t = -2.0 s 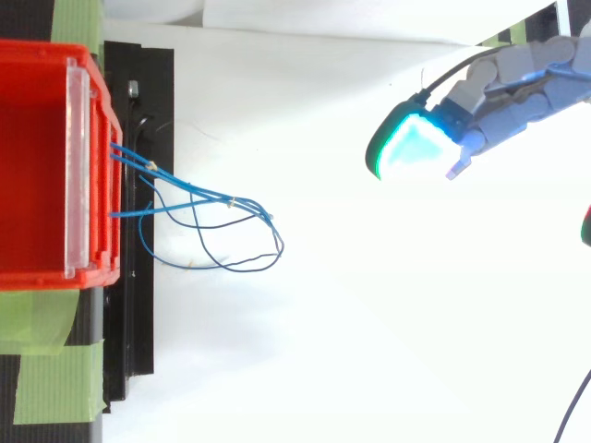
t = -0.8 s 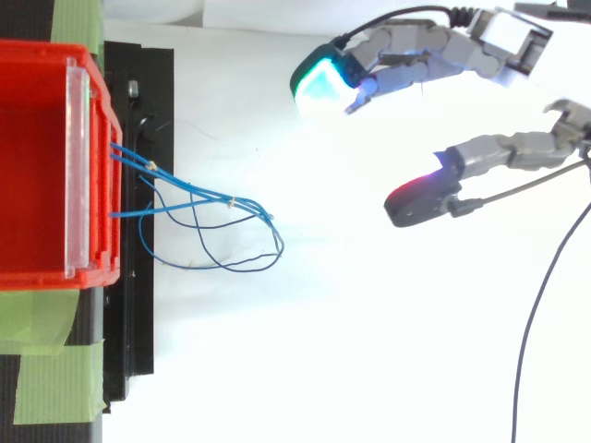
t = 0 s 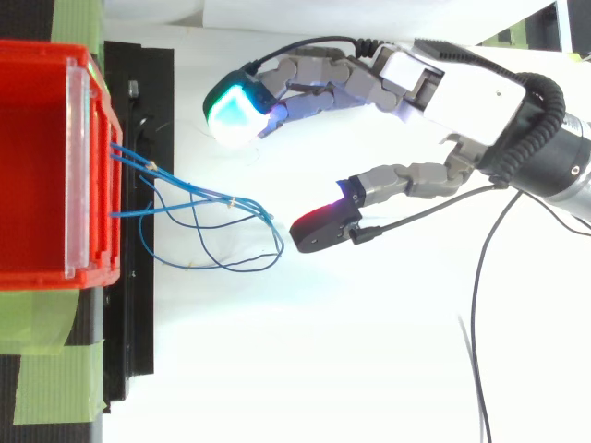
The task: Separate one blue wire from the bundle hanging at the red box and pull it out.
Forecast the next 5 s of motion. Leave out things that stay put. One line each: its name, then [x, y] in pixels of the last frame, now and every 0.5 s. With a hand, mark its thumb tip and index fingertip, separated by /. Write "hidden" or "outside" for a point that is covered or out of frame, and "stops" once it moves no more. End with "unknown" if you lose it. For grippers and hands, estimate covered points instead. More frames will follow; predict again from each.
robot hand: [285, 223]/[222, 143] [264, 268]/[198, 174] [238, 267]/[182, 185] [231, 258]/[180, 185] [225, 242]/[179, 185] [231, 253]/[193, 204] [245, 295]/[199, 247] [249, 277]/[199, 225] [240, 251]/[189, 195] [235, 235]/[189, 191] [233, 216]/[196, 196]

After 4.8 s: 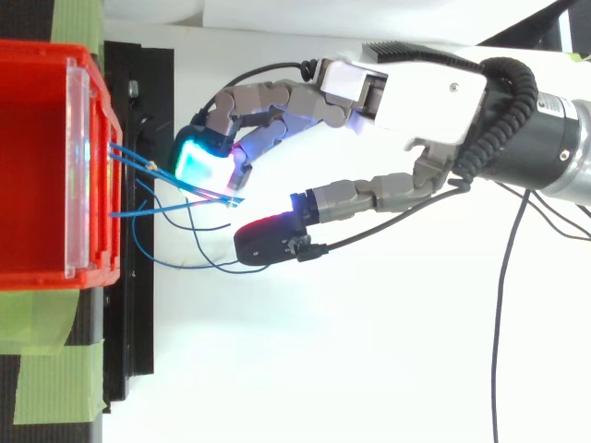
blue wire bundle: [207, 213] [207, 213] [207, 213] [207, 213] [207, 213] [208, 213] [210, 213] [212, 223] [221, 248] [228, 259] [228, 255]
robot hand: [233, 221]/[192, 195] [233, 209]/[202, 197] [231, 206]/[203, 194] [231, 210]/[204, 192] [232, 218]/[206, 192] [231, 219]/[208, 196] [230, 217]/[210, 202] [231, 227]/[212, 217] [239, 254]/[218, 252] [247, 263]/[225, 271] [253, 258]/[231, 273]

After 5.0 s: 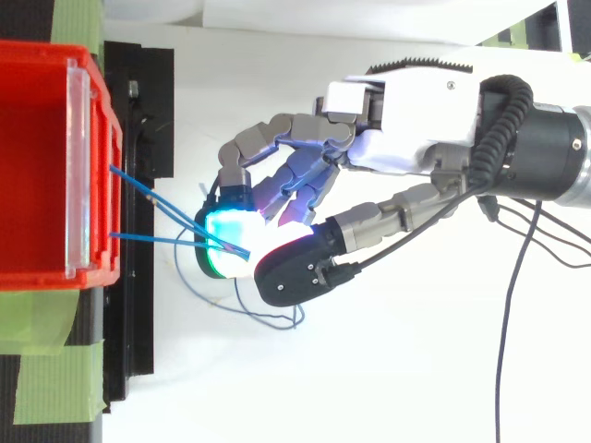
blue wire bundle: [228, 255] [222, 254] [221, 253] [236, 256] [250, 260] [264, 263] [275, 258] [273, 252] [234, 260] [242, 246] [249, 233]
robot hand: [253, 258]/[231, 273] [254, 254]/[231, 272] [254, 252]/[232, 272] [253, 255]/[232, 276] [253, 254]/[232, 276] [253, 253]/[232, 276] [254, 252]/[234, 277] [257, 251]/[238, 278] [259, 242]/[242, 275] [259, 237]/[242, 270] [258, 233]/[241, 264]

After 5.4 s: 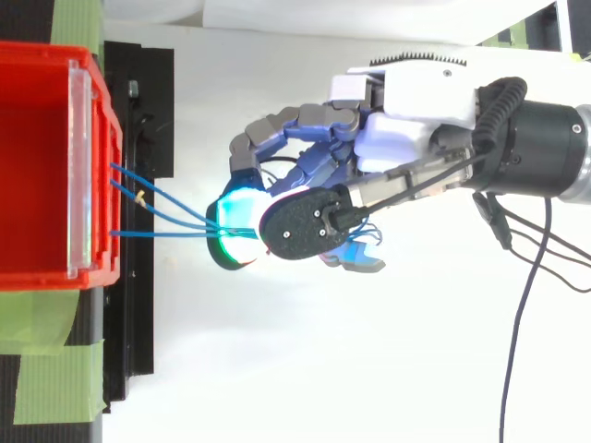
blue wire bundle: [255, 221] [265, 197] [278, 183] [294, 175] [309, 168] [311, 170] [312, 170] [312, 168] [316, 162] [323, 152] [322, 146]
robot hand: [258, 229]/[241, 260] [268, 199]/[252, 227] [286, 183]/[271, 207] [310, 175]/[294, 196] [333, 167]/[318, 185] [339, 173]/[321, 186] [342, 177]/[324, 186] [342, 176]/[325, 184] [346, 171]/[332, 177] [360, 162]/[347, 159] [357, 151]/[347, 147]

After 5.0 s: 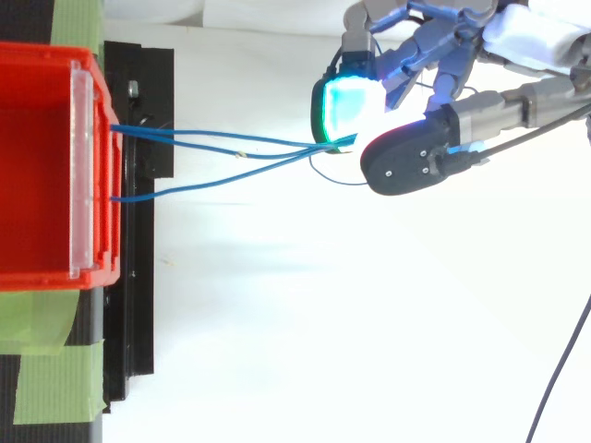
blue wire bundle: [322, 146] [322, 146] [322, 150] [320, 153] [319, 150] [318, 147] [314, 146] [310, 142] [318, 147] stops
robot hand: [357, 151]/[347, 147] [358, 155]/[348, 145] [361, 169]/[349, 145] [365, 179]/[349, 145] [364, 178]/[349, 144] [364, 177]/[349, 144] [361, 168]/[349, 144] [365, 158]/[349, 147] [359, 147]/[352, 149] [356, 143]/[352, 150] [356, 149]/[351, 150]

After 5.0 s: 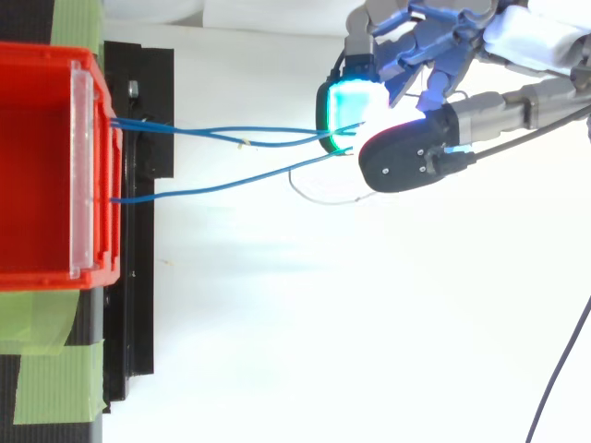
robot hand: [356, 149]/[351, 150] [357, 153]/[351, 150] [360, 161]/[352, 150] [366, 178]/[352, 150] [366, 178]/[352, 149] [364, 172]/[352, 149] [362, 167]/[352, 148] [364, 165]/[351, 147] [365, 162]/[350, 146] [362, 145]/[350, 147] [359, 130]/[351, 149]

